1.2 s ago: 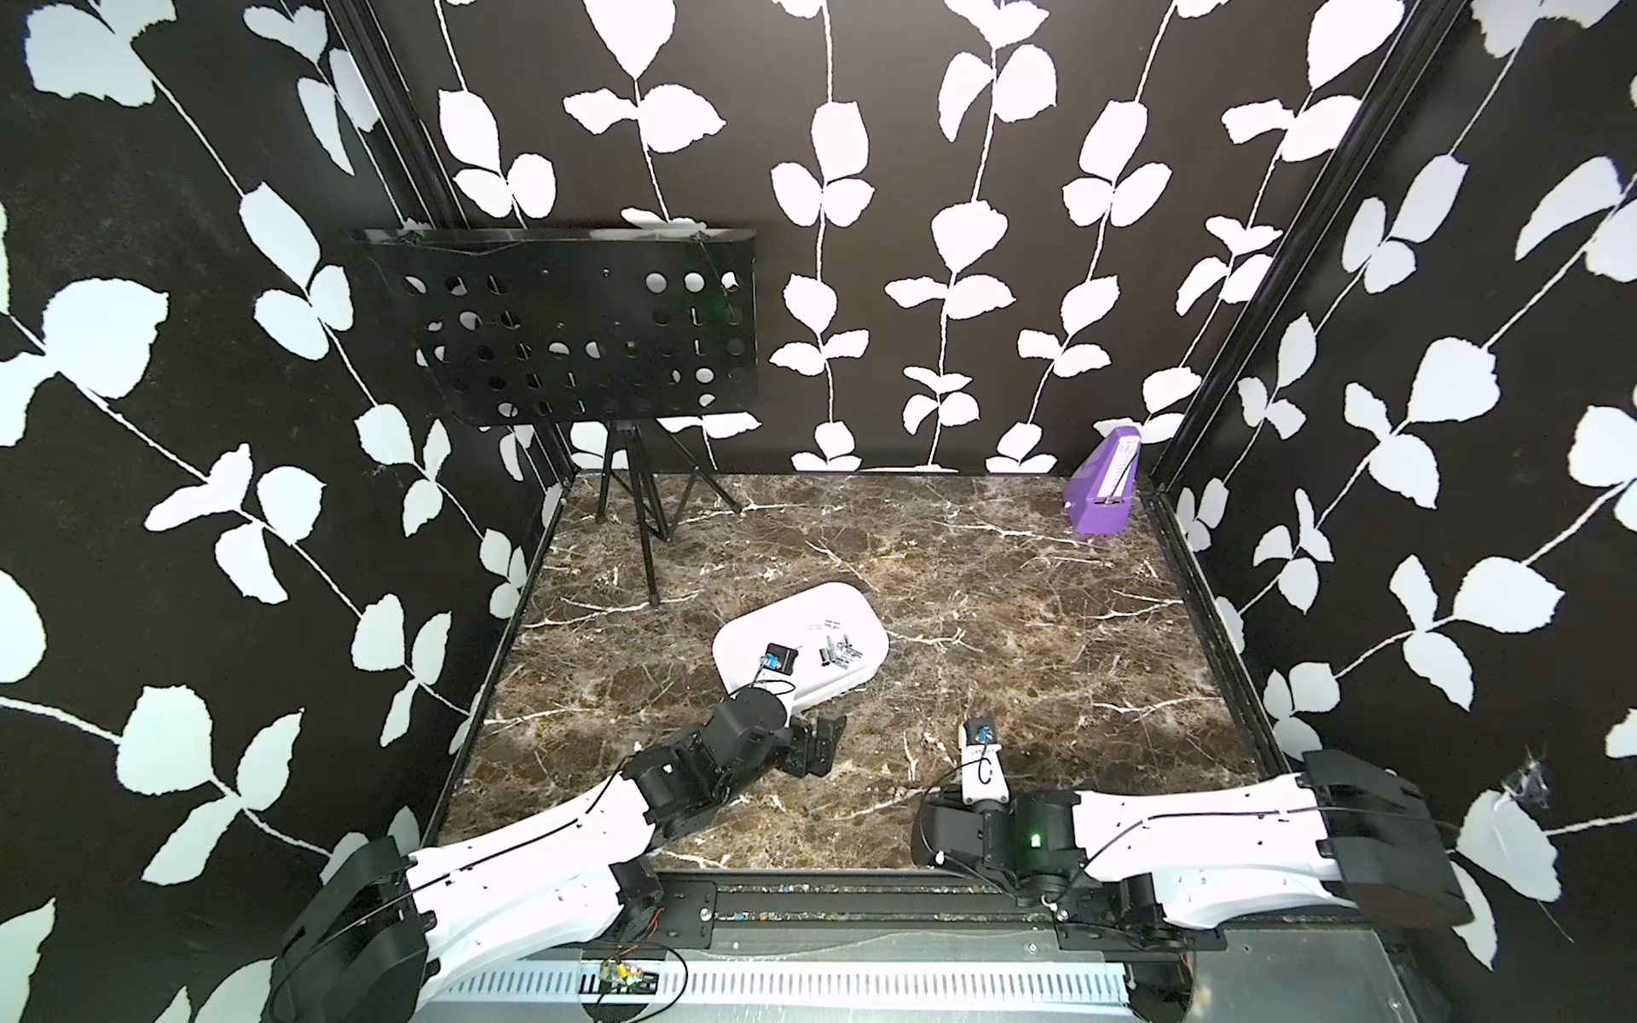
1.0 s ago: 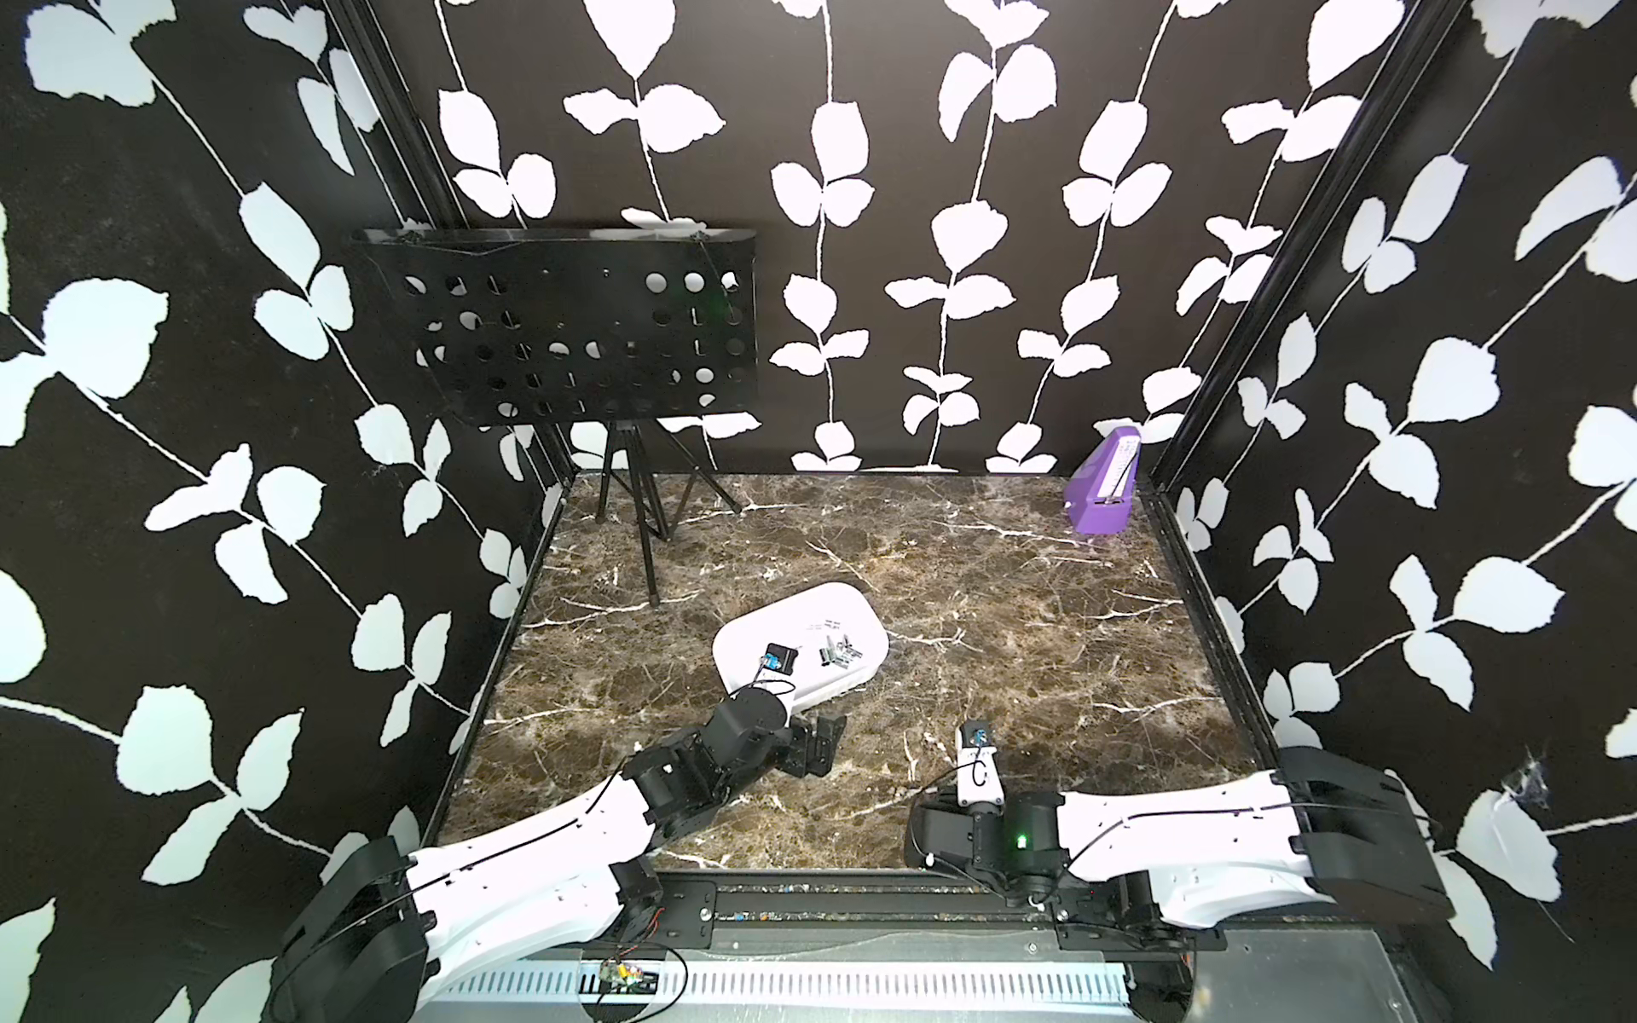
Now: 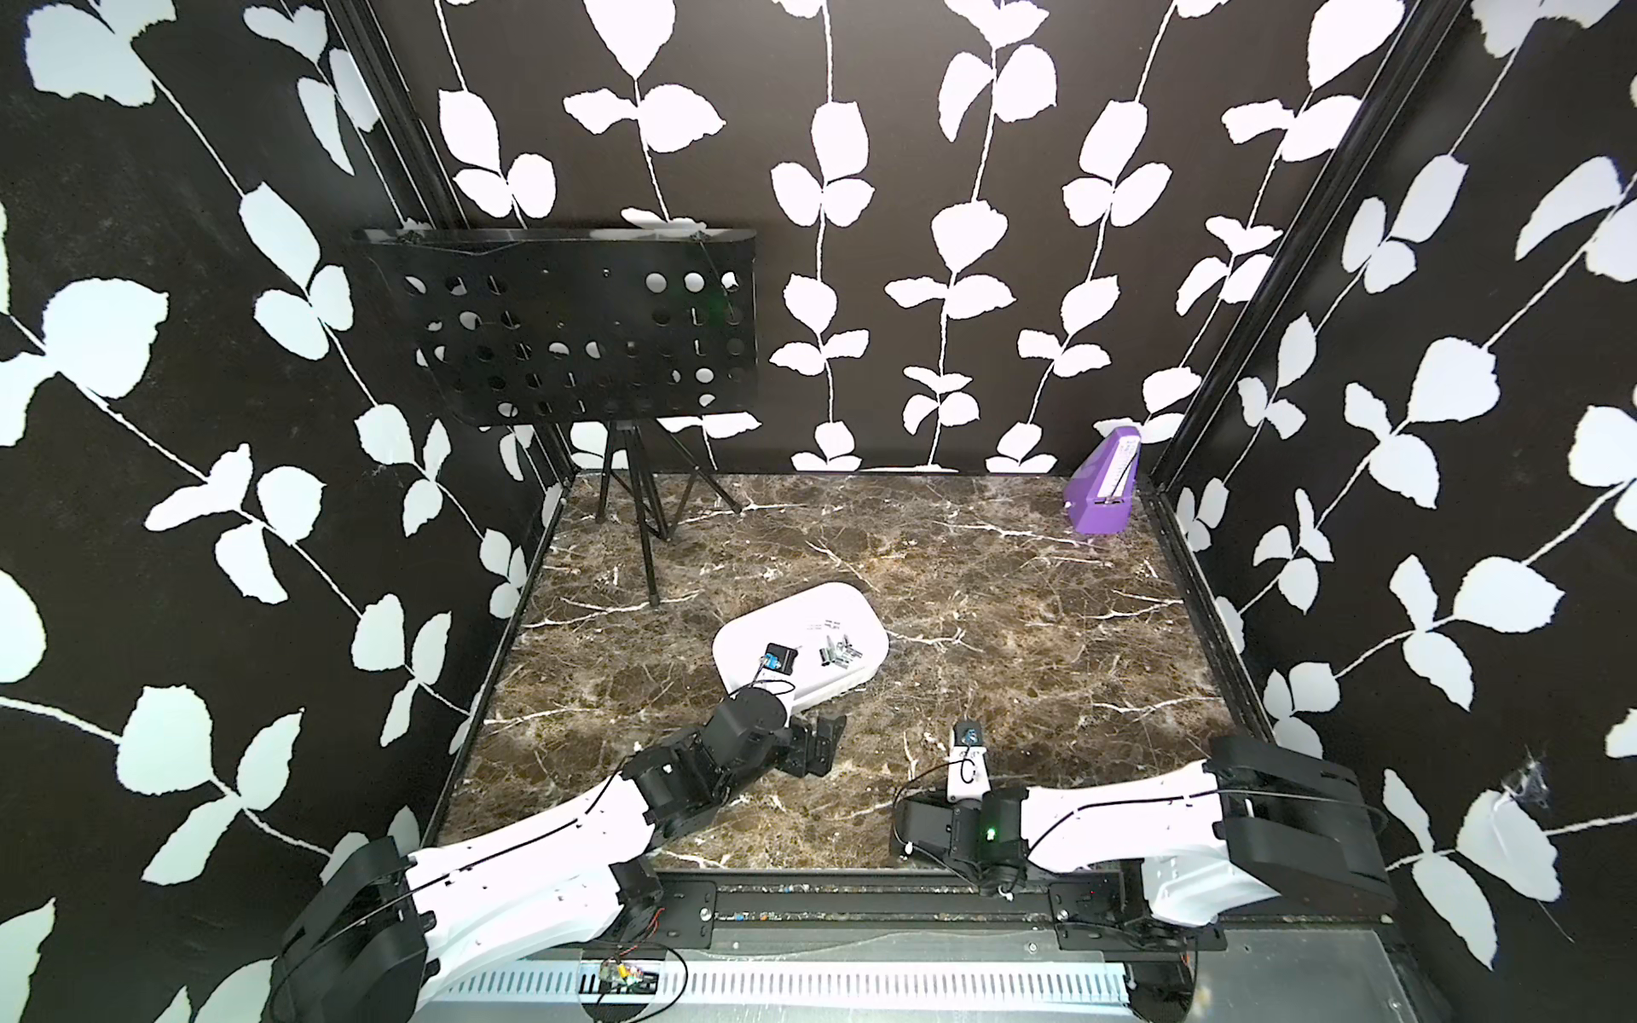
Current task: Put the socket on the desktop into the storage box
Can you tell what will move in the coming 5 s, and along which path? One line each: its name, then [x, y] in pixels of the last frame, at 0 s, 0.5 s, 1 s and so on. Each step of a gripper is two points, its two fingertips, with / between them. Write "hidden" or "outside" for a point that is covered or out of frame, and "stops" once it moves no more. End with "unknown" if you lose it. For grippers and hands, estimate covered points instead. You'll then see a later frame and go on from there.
robot's left gripper: [789, 701]/[843, 719] [784, 694]/[839, 710] [737, 680]/[796, 688] [698, 684]/[759, 682] [694, 686]/[757, 684] [690, 678]/[756, 677] [645, 628]/[721, 618] [587, 621]/[654, 603] [592, 628]/[655, 616] [619, 611]/[680, 607] [621, 610]/[681, 607]
robot's right gripper: [944, 793]/[960, 794] [945, 791]/[956, 792] [911, 742]/[921, 741] [809, 660]/[818, 659] [795, 650]/[825, 646] [899, 623]/[958, 617] [1002, 608]/[1079, 601] [1062, 615]/[1131, 614] [1058, 616]/[1124, 618] [1057, 623]/[1120, 626] [1068, 614]/[1130, 623]

